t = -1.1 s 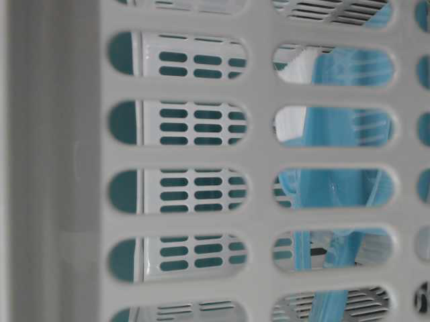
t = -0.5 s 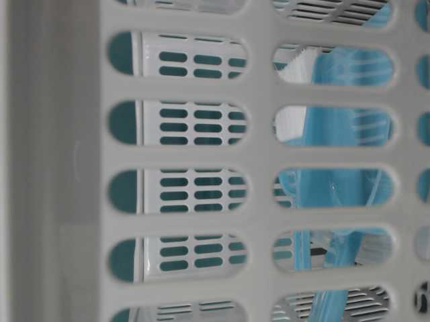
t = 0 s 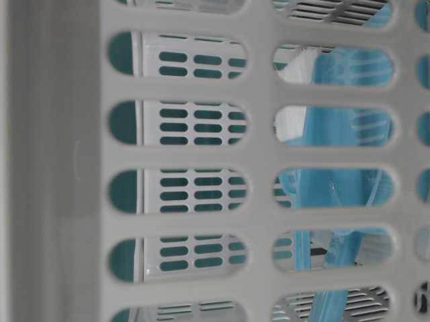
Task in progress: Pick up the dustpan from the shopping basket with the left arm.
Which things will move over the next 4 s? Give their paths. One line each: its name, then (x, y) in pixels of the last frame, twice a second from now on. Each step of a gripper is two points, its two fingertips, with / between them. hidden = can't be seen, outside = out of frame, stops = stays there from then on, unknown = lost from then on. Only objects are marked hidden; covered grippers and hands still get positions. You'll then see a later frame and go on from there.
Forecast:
blue plastic dustpan: (360, 146) (360, 146) (360, 146) (360, 146) (345, 145) (96, 134) (89, 134) (81, 134) (75, 134)
black robot gripper: outside (188, 251)/(188, 266) (277, 262)/(288, 281) (365, 272)/(387, 296) (346, 274)/(370, 290) (133, 262)/(136, 270) (125, 262)/(129, 270) (118, 262)/(122, 270) (112, 262)/(116, 270)

